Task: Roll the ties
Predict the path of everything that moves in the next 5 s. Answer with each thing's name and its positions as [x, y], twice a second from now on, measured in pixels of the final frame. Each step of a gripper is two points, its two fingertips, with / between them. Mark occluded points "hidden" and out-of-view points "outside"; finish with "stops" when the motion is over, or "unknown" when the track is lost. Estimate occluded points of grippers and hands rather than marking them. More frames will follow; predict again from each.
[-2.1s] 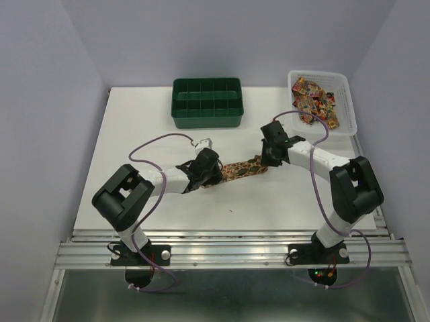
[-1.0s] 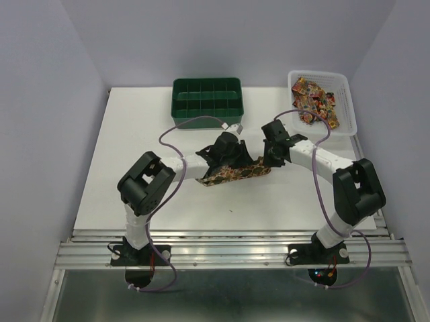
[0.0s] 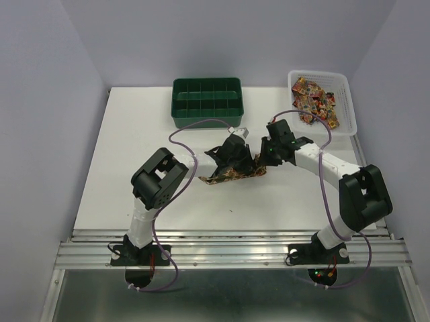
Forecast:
robot's left gripper: [255, 167]/[256, 167] [251, 169]/[253, 169] [243, 170]/[244, 170] [226, 171]/[229, 171] [228, 171]/[231, 171] [230, 170]/[233, 169] [233, 171]/[238, 169] [233, 172]/[239, 171] stops
robot's right gripper: [257, 164]/[260, 164] [251, 164]/[254, 165] [248, 166]/[251, 167] [245, 169]/[248, 169] [240, 169]/[249, 170] [237, 166]/[248, 169] [233, 161]/[244, 168] [232, 159]/[243, 168] [232, 159]/[243, 167] [252, 155]/[264, 160] [251, 162]/[262, 163]

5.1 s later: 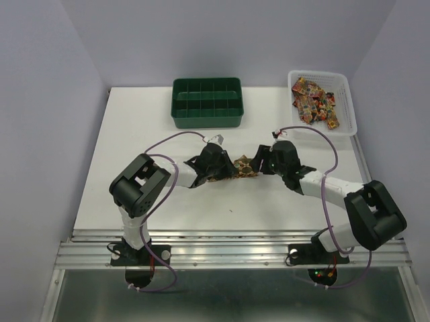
robot's left gripper: [236, 172]/[238, 172] [236, 173]/[238, 172] [237, 173]/[238, 173] [235, 174]/[238, 173] [233, 166]/[238, 165] [244, 154]/[246, 154] [248, 159]/[249, 159] [250, 159]/[250, 159] [251, 163]/[251, 163] stops
robot's right gripper: [251, 162]/[262, 163] [249, 169]/[258, 170] [249, 169]/[254, 170] [253, 171]/[254, 171] [256, 171]/[258, 172] [256, 172]/[258, 172] [254, 171]/[259, 172] [253, 169]/[259, 172] stops

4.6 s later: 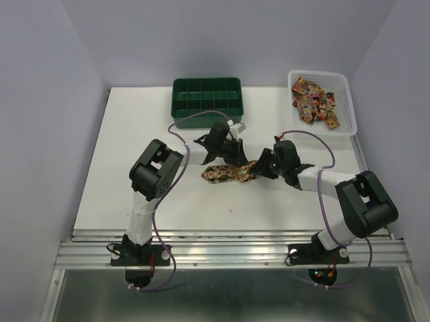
robot's left gripper: [249, 165]/[249, 165] [249, 165]/[249, 165] [250, 166]/[250, 166] [243, 162]/[245, 163] [232, 153]/[236, 153] [235, 170]/[241, 169] [233, 169]/[240, 168] [235, 165]/[238, 165] stops

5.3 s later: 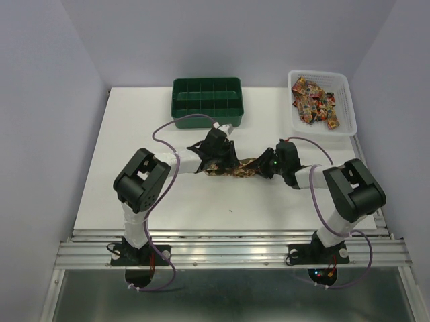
brown patterned tie: [232, 168] [232, 167] [232, 166] [233, 166] [234, 166] [228, 168] [223, 169] hidden [220, 166] stops
robot's left gripper: [236, 164]/[239, 164] [217, 167]/[220, 166] [219, 167]/[221, 167] [221, 172]/[223, 172] [215, 171]/[217, 170] [212, 169]/[215, 169] [211, 171]/[213, 171] [209, 171]/[211, 171] [203, 172]/[205, 171] [198, 171]/[200, 170] [198, 170]/[201, 169]
robot's right gripper: [248, 166]/[251, 168] [251, 165]/[254, 168] [253, 163]/[257, 165] [253, 160]/[257, 162] [254, 158]/[258, 158] [245, 158]/[249, 158] [240, 160]/[244, 160] [233, 163]/[238, 162] [227, 164]/[231, 163] [220, 167]/[224, 166] [209, 170]/[220, 168]

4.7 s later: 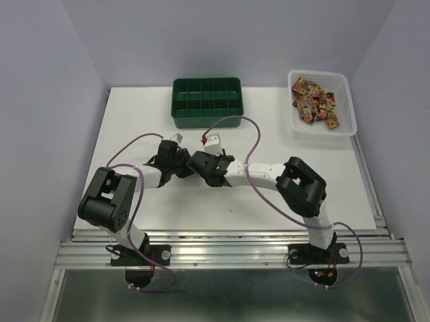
brown patterned tie: [220, 166] [220, 166] [219, 168] [219, 169] [218, 169] [219, 169] [220, 169] [224, 172] [226, 172] [227, 174] [227, 177]
robot's left gripper: [198, 170]/[200, 169] [199, 171]/[202, 169] [200, 165]/[204, 163] [200, 163]/[207, 161] [202, 161]/[209, 160] [204, 161]/[210, 160] [206, 161]/[212, 161] [211, 165]/[217, 165] stops
robot's right gripper: [216, 168]/[224, 167] [205, 171]/[218, 168] [203, 168]/[216, 167] [203, 169]/[215, 168] [202, 169]/[214, 168] [202, 168]/[214, 168] [204, 168]/[216, 167] [208, 155]/[221, 154] [214, 154]/[227, 154] [219, 159]/[232, 160] [220, 164]/[231, 166]

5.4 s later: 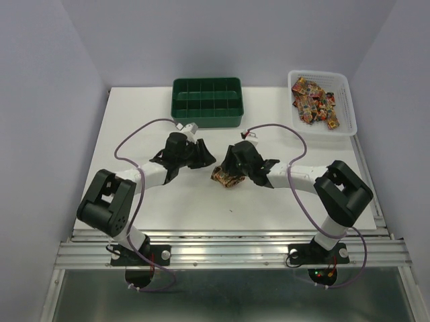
robot's left gripper: [208, 161]/[216, 160] [212, 186]/[222, 185] [217, 189]/[227, 188] [220, 187]/[226, 186] [221, 183]/[224, 182] [221, 181]/[224, 181] [222, 181]/[225, 180] [222, 180]/[225, 180] stops
robot's right gripper: [222, 165]/[233, 166] [222, 164]/[233, 166] [222, 164]/[233, 167] [222, 164]/[232, 167] [223, 164]/[235, 167] [230, 152]/[244, 155] [241, 159]/[255, 164] [232, 165]/[243, 168] [231, 170]/[240, 173] [232, 173]/[237, 175] [235, 176]/[235, 176]

